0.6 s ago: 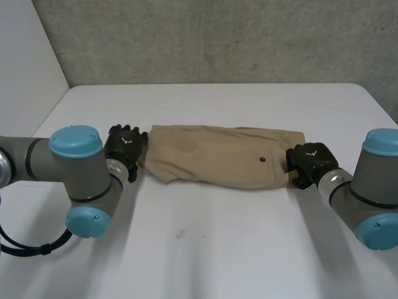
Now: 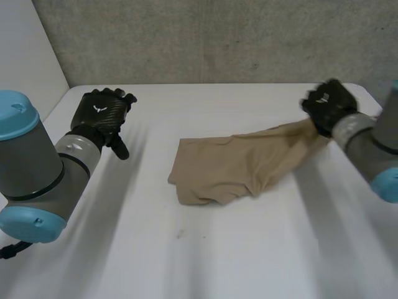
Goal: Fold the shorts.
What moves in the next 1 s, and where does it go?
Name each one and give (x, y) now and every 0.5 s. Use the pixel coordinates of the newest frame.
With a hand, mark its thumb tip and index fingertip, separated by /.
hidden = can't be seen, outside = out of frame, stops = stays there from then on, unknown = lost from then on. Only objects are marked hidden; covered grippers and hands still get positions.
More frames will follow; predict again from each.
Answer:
tan shorts: (239, 162) (211, 168) (206, 170)
left black-gloved robot hand: (124, 156)/(135, 100) (159, 142)/(169, 86) (182, 180)/(186, 136)
right black-gloved robot hand: (315, 127)/(305, 112) (246, 140)/(231, 91) (230, 170)/(216, 128)

